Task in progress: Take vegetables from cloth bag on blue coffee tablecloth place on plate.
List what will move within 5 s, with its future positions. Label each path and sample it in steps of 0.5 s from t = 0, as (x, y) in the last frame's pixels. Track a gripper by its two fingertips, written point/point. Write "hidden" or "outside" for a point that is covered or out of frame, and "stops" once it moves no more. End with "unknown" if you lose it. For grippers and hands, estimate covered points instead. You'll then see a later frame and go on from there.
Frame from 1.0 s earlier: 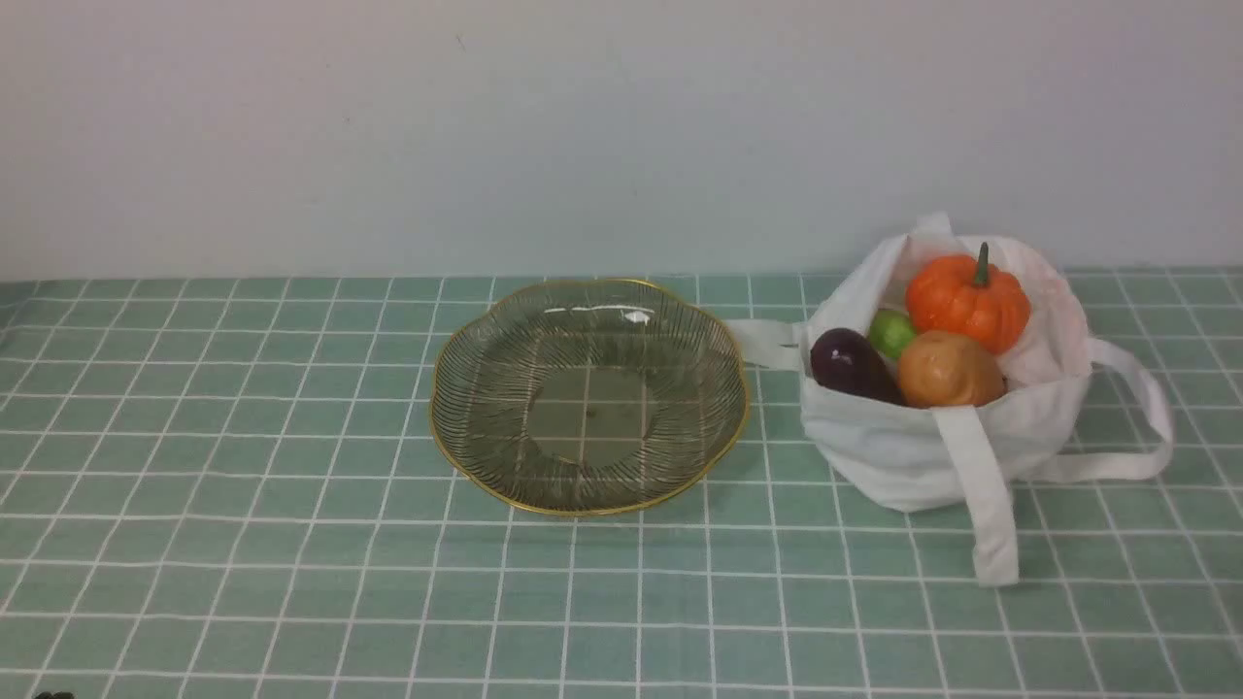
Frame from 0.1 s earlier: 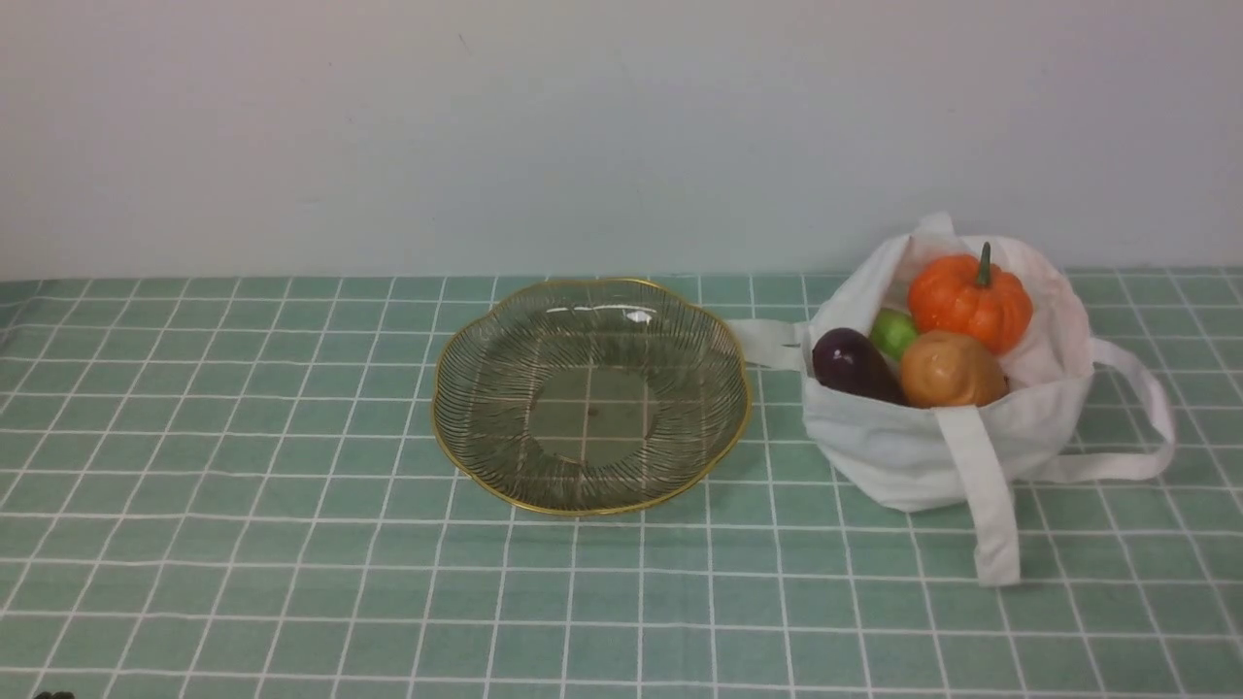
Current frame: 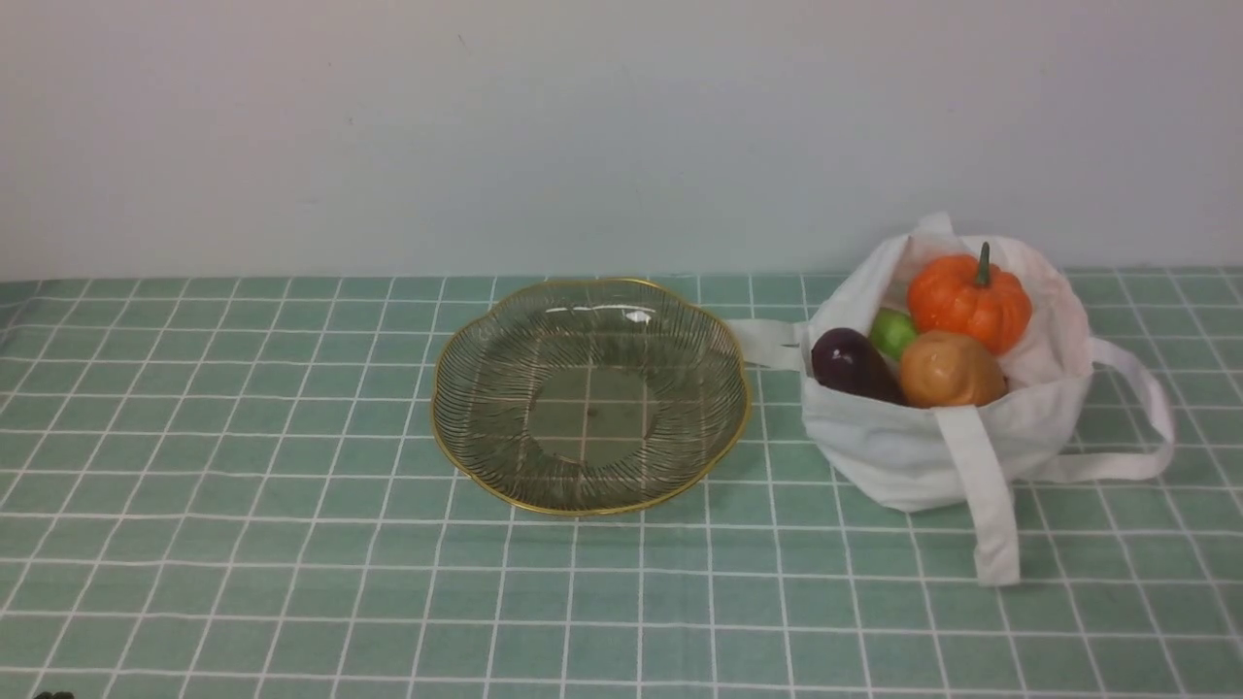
brown potato: (952, 373) (952, 373) (952, 373) (952, 373) (952, 373) (974, 370) (945, 254) (822, 243) (664, 353) (548, 444) (585, 454)
robot's right gripper: outside outside outside (986, 270)/(1008, 265) (910, 361)/(1001, 339) (915, 383)/(990, 361) (969, 226)/(1061, 206) (587, 251)/(662, 233) (530, 415)/(597, 390) (599, 309)/(665, 278) outside

